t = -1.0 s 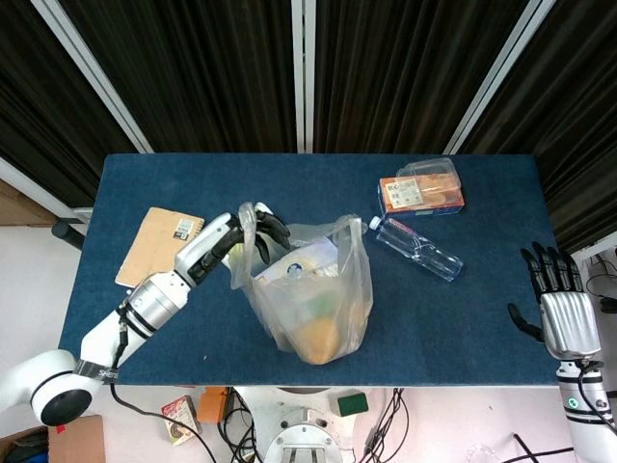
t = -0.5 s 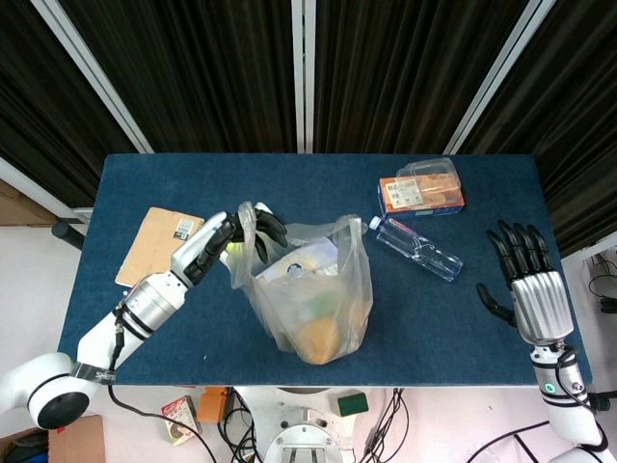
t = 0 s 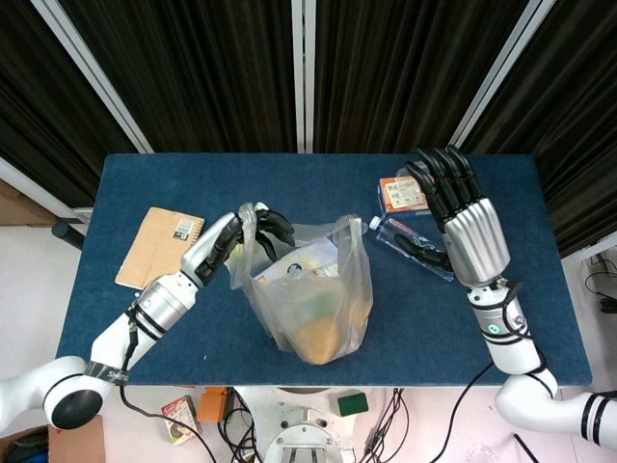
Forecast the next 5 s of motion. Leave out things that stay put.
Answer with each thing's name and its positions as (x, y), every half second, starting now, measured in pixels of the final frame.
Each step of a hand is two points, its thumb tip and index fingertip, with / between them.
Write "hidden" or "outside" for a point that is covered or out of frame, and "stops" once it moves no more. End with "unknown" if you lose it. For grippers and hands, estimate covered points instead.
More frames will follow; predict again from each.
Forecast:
translucent plastic bag with groceries: (308, 287) (308, 287) (309, 289) (310, 288) (309, 285) (310, 282) (310, 279) (309, 277) (306, 275) (295, 263) (310, 222)
left robot hand: (237, 221)/(275, 260) (247, 223)/(282, 265) (263, 222)/(298, 267) (282, 217)/(318, 264) (301, 214)/(338, 260) (311, 217)/(341, 270) (304, 213)/(317, 278) (293, 205)/(296, 274) (302, 211)/(286, 261) (315, 181)/(289, 229) (322, 77)/(320, 168)
right robot hand: (396, 237)/(407, 164) (347, 228)/(346, 149) (318, 218)/(308, 130) (305, 210)/(287, 119) (300, 200)/(280, 108) (307, 187)/(293, 91) (323, 183)/(317, 86) (347, 195)/(340, 107) (373, 222)/(364, 141) (447, 253)/(466, 176) (512, 282)/(560, 215)

